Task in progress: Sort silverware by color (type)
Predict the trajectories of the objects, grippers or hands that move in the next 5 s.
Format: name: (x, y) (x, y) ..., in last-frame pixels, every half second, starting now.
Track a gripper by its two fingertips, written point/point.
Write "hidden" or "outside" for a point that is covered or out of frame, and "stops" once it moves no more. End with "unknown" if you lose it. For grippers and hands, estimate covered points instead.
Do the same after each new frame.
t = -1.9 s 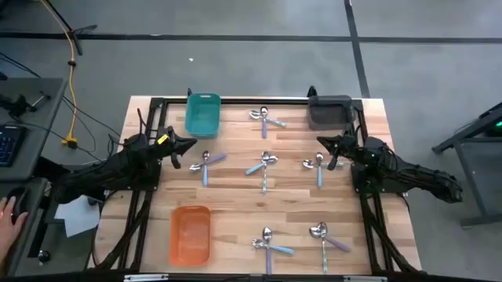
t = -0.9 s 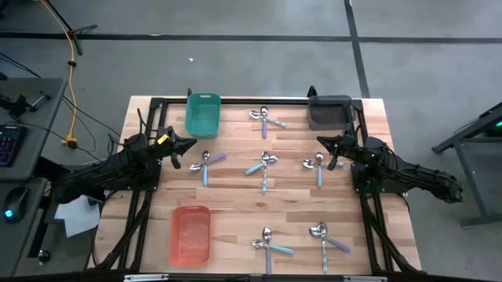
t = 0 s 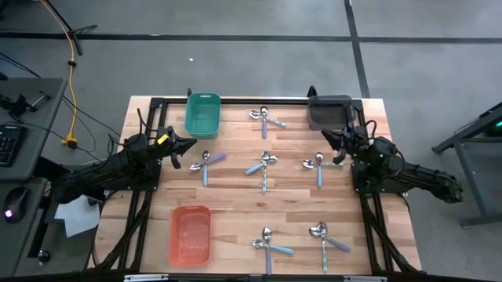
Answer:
spoon with green patterned handle: (322, 164) (322, 164) (322, 164) (322, 164) (322, 164) (322, 164) (322, 164) (322, 165) (319, 164) (291, 156) (241, 129)
robot's right gripper: (322, 130)/(322, 130) (317, 138)/(317, 138) (309, 144)/(309, 143) (303, 150)/(304, 143) (308, 160)/(310, 154) (310, 165)/(312, 159) (315, 168)/(315, 162) (315, 164)/(315, 164) (313, 163)/(313, 163) (285, 156)/(285, 156) (229, 123)/(229, 123)

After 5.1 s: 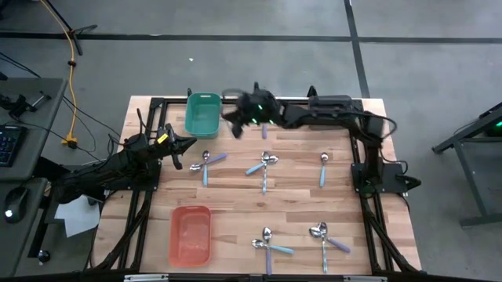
spoon with green patterned handle: (231, 122) (210, 109) (210, 110) (210, 112) (209, 113) (208, 116) stops
robot's left gripper: (197, 139)/(197, 139) (197, 139)/(197, 139) (197, 139)/(197, 139) (197, 139)/(197, 139) (197, 139)/(197, 139) (197, 139)/(197, 139) (197, 139)/(197, 139) (197, 140)/(197, 140) (198, 142)/(198, 142) (203, 155)/(203, 155) (208, 155)/(208, 155)
robot's right gripper: (221, 114)/(221, 114) (204, 99)/(204, 99) (207, 104)/(207, 104) (207, 112)/(207, 112) (207, 111)/(207, 111) (206, 112)/(209, 110) (206, 107)/(206, 107) (210, 118)/(210, 118) (251, 133)/(251, 133) (270, 140)/(270, 140) (270, 140)/(270, 140)

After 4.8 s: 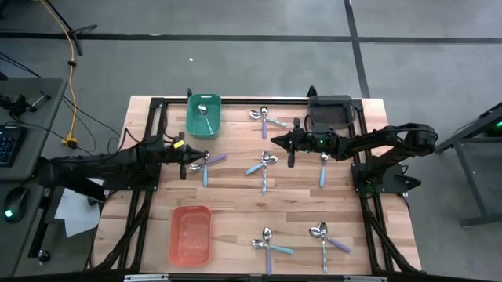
spoon with purple handle: (208, 162) (208, 162) (208, 162) (208, 162) (208, 163) (209, 164) (209, 163) (207, 175) (202, 199) (198, 218) (194, 237)
robot's left gripper: (206, 155)/(206, 155) (213, 157)/(213, 158) (219, 155)/(220, 159) (221, 155)/(222, 159) (218, 159)/(220, 165) (218, 161)/(218, 163) (219, 159)/(220, 161) (221, 172)/(222, 174) (208, 209)/(208, 211) (204, 234)/(202, 237) (206, 235)/(204, 237)
robot's right gripper: (270, 140)/(270, 140) (270, 141)/(270, 141) (271, 142)/(271, 142) (271, 142)/(271, 142) (271, 143)/(271, 143) (270, 148)/(270, 148) (270, 148)/(270, 148) (270, 148)/(270, 148) (269, 157)/(269, 157) (269, 164)/(269, 164) (269, 172)/(269, 172)

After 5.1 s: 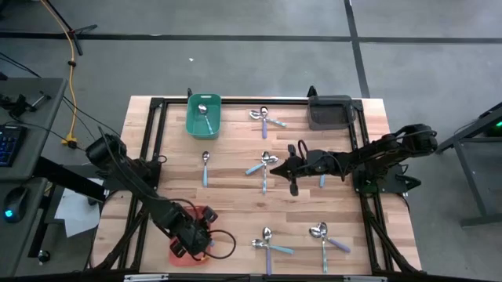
robot's left gripper: (206, 236)/(204, 238) (202, 239)/(200, 241) (199, 241)/(197, 243) (199, 241)/(197, 243) (202, 238)/(199, 240) (202, 238)/(200, 239) (203, 231)/(200, 234) (204, 228)/(201, 232) (212, 222)/(212, 222) (226, 204)/(226, 204) (230, 176)/(230, 176)

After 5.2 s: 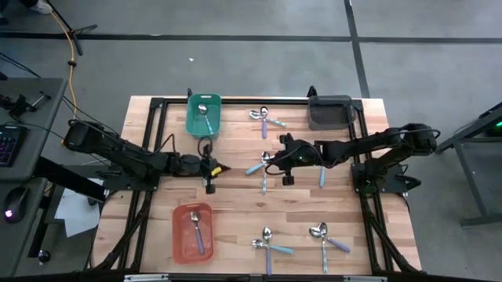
spoon with blue handle: (262, 164) (262, 164) (262, 164) (262, 164) (262, 164) (263, 161) hidden (318, 115) (329, 110) stops
robot's left gripper: (230, 168)/(230, 168) (229, 149)/(229, 149) (226, 131)/(226, 131) (226, 132)/(226, 132) (226, 135)/(226, 135) stops
robot's right gripper: (267, 161)/(267, 161) (262, 155)/(262, 149) (255, 156)/(254, 150) (259, 170)/(257, 164) (258, 170)/(256, 165) (255, 167)/(255, 166) (268, 143)/(268, 142) (316, 104)/(317, 104) (323, 107)/(324, 107) (321, 110)/(321, 109) (320, 111)/(321, 110)

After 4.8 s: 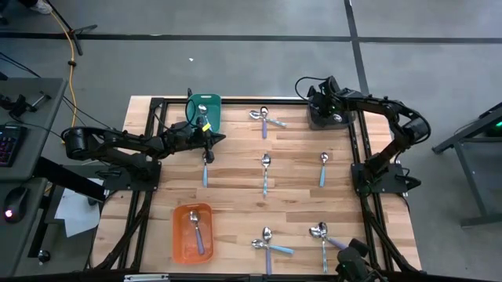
robot's right gripper: (320, 110)/(321, 110) (320, 111)/(321, 110) (321, 111)/(322, 109) (321, 109)/(323, 105) (317, 106)/(318, 106) (301, 125)/(301, 125) (291, 144)/(291, 144) (289, 159)/(289, 159) (288, 168)/(288, 168) (289, 180)/(289, 180) (294, 193)/(294, 193)

